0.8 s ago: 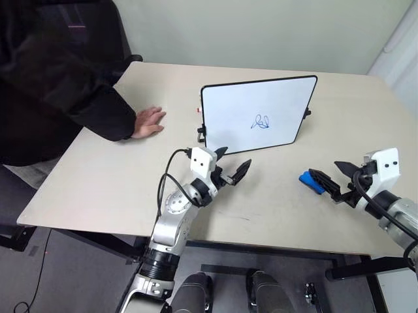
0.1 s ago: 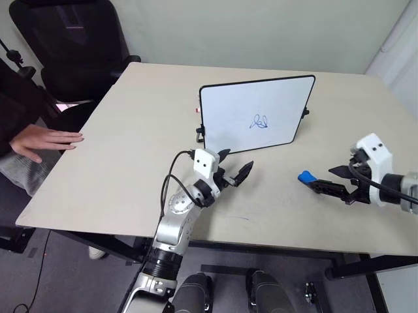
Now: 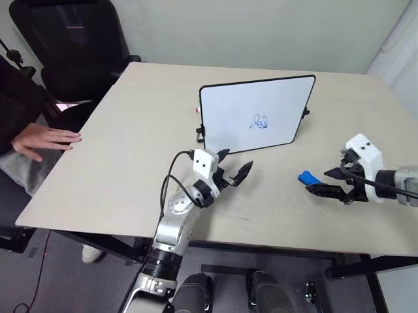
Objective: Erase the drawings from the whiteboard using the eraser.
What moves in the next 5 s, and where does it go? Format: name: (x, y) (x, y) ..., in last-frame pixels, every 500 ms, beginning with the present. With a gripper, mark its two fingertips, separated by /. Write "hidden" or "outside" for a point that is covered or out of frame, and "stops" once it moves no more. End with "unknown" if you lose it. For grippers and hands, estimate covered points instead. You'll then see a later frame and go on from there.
blue whiteboard eraser: (312, 182) (312, 182) (312, 182) (313, 181) (313, 179) (307, 172) (273, 138) (250, 117) (258, 125) (262, 128) (246, 126)
left gripper: (230, 149)/(253, 161) (228, 151)/(252, 162) (226, 152)/(250, 163) (225, 153)/(249, 163) (225, 153)/(249, 163) (224, 152)/(248, 163) (221, 149)/(245, 160) (219, 147)/(242, 158) stops
right gripper: (305, 187)/(324, 173) (306, 188)/(322, 174) (307, 190)/(321, 175) (307, 187)/(319, 174) (308, 183)/(317, 174) (302, 173)/(308, 168) (270, 140)/(276, 137) (245, 120)/(253, 117) (253, 128)/(262, 125) (256, 131)/(265, 128) (240, 129)/(249, 126)

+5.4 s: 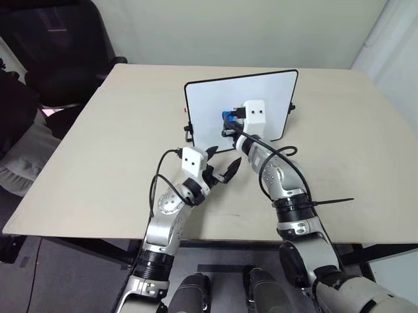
blue whiteboard eraser: (228, 124) (241, 127) (238, 130) (243, 130) (253, 129) (241, 128) (237, 122) (245, 118) (240, 122) (250, 125) (276, 142)
right gripper: (223, 128)/(231, 125) (235, 130)/(244, 127) (233, 134)/(241, 130) (237, 133)/(247, 130) (247, 132)/(257, 129) (236, 131)/(245, 128) (232, 126)/(241, 122) (239, 121)/(248, 118) (234, 125)/(244, 122) (245, 127)/(253, 125) (272, 142)/(280, 140)

